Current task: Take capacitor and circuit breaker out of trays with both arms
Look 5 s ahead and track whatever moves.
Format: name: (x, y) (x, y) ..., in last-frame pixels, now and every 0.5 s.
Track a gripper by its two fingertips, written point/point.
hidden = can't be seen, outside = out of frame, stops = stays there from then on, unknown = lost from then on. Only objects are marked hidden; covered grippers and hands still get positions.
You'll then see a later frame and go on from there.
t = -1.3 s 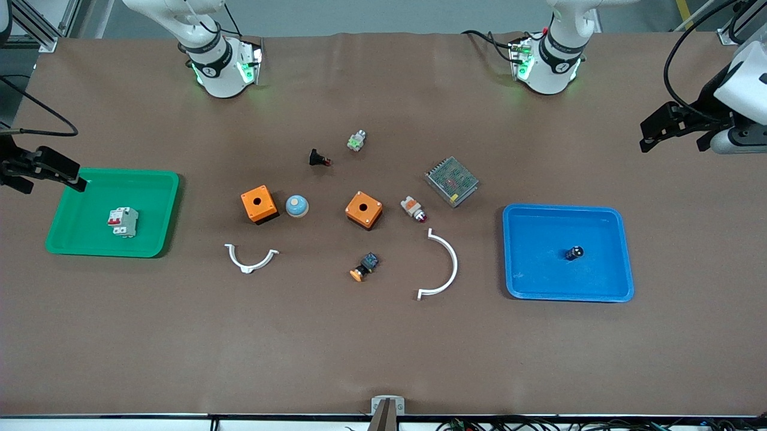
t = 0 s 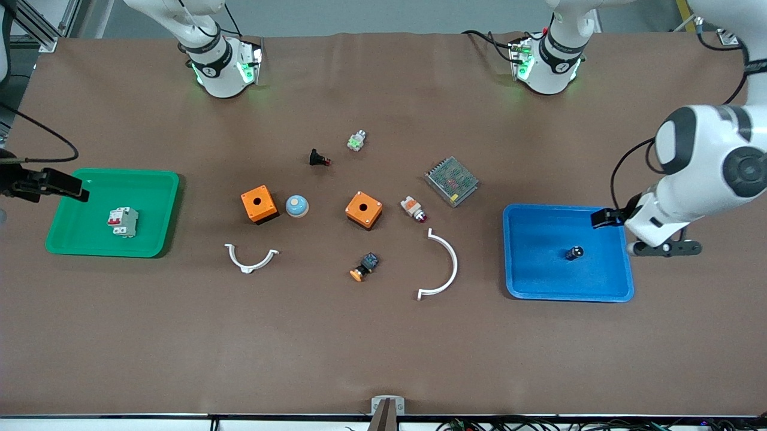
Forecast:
white and red circuit breaker: (122, 221) (122, 221) (122, 221) (122, 221) (122, 221) (122, 221) (116, 229) (109, 237) (158, 243) (236, 246) (288, 252)
small black capacitor: (574, 253) (574, 253) (574, 253) (574, 253) (574, 253) (570, 254) (524, 255) (468, 257) (426, 256) (411, 254) (421, 253)
robot's left gripper: (595, 226)/(631, 225) (572, 243)/(594, 243) (571, 252)/(590, 251) (568, 253)/(587, 253) (572, 256)/(584, 256) (569, 260)/(581, 260) (537, 260)/(549, 257) (470, 262)/(481, 258) (415, 263)/(425, 257) (416, 255)/(426, 249) (414, 268)/(439, 250)
robot's right gripper: (41, 198)/(86, 197) (46, 208)/(86, 211) (68, 216)/(105, 219) (77, 226)/(110, 226) (94, 228)/(125, 226) (101, 226)/(130, 222) (118, 216)/(130, 215) (95, 225)/(109, 222) (151, 242)/(166, 239) (232, 239)/(247, 238) (282, 246)/(297, 246)

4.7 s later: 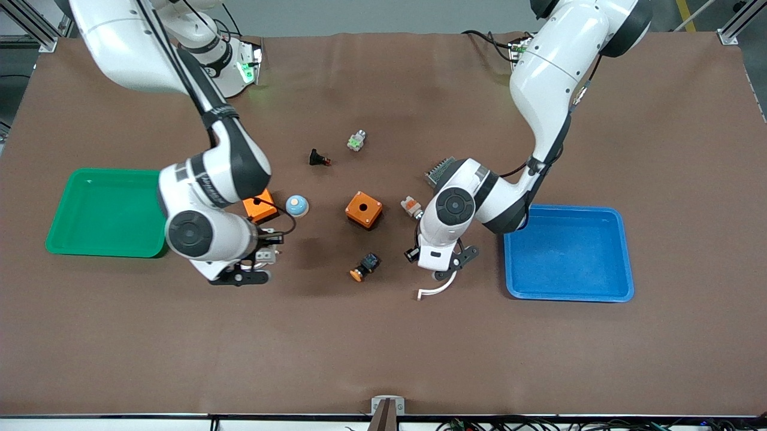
white and red circuit breaker: (267, 247) (295, 254) (306, 259) stops
robot's left gripper: (415, 257)/(431, 246) (426, 280)/(452, 259) (508, 283)/(538, 259) (591, 237)/(634, 217) (665, 187)/(715, 176) (667, 152)/(718, 142) (650, 146)/(702, 139) (637, 144)/(688, 139) (631, 143)/(681, 139) (628, 143)/(679, 139) (634, 142)/(685, 138)
robot's right gripper: (260, 240)/(275, 240) (293, 246)/(307, 246) (298, 253)/(313, 253) (260, 259)/(296, 262) (121, 242)/(165, 244) (42, 197)/(90, 199) (33, 169)/(83, 170) (41, 174)/(90, 175) (36, 168)/(86, 168) (32, 161)/(83, 162) (33, 161)/(83, 161)

